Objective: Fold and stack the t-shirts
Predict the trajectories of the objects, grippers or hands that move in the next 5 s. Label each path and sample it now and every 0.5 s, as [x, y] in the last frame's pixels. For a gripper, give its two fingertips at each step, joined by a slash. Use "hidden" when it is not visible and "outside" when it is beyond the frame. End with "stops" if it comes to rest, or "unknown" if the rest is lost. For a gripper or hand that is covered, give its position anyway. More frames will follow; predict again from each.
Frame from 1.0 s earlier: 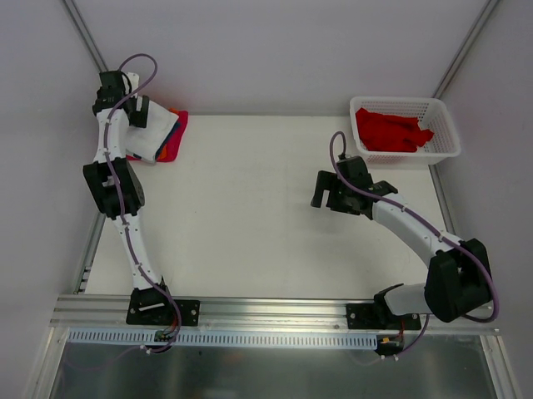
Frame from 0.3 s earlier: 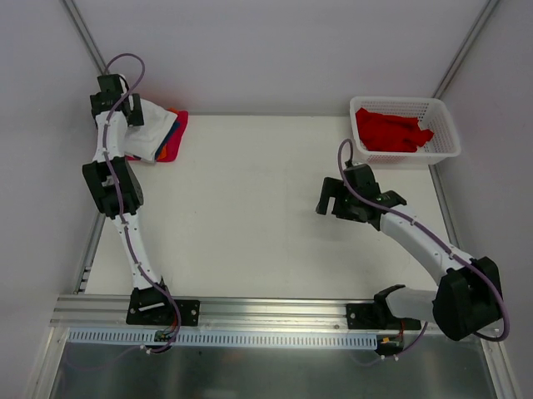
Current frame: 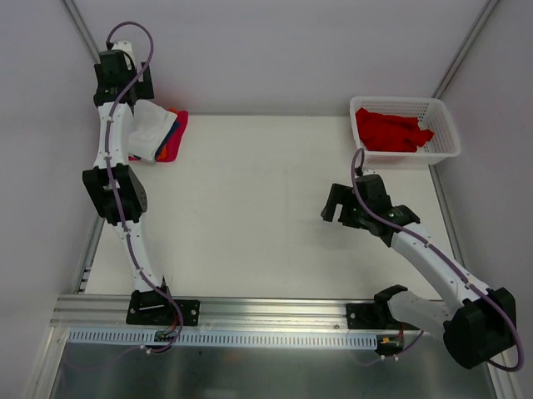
robot's left gripper: [117, 92]/[147, 90] [132, 90]/[161, 90] [133, 104]/[161, 103] [130, 102]/[147, 101] [129, 105]/[139, 103] [118, 106]/[143, 101] [107, 102]/[131, 93] [114, 86]/[135, 73] [121, 57]/[144, 44] [163, 120]/[178, 110] [192, 166]/[217, 164]
robot's right gripper: [323, 213]/[350, 219] [331, 220]/[358, 227] [334, 224]/[361, 231] [336, 227]/[364, 234] [335, 229]/[362, 236] [331, 228]/[358, 235] [325, 226]/[352, 233] [321, 229]/[347, 234] [324, 233]/[351, 237] [335, 226]/[364, 231] [338, 227]/[369, 231]

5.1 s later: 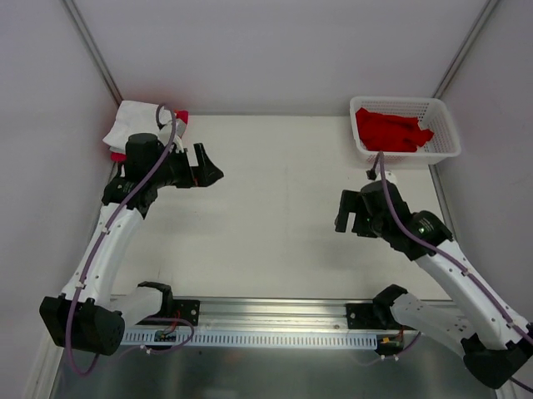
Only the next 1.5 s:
robot's left gripper: [198, 173]/[222, 172] [196, 174]/[222, 183] [173, 180]/[204, 184] [165, 182]/[197, 184]
robot's right gripper: [337, 221]/[369, 225] [347, 205]/[381, 206] [339, 223]/[371, 223] [336, 221]/[367, 221]

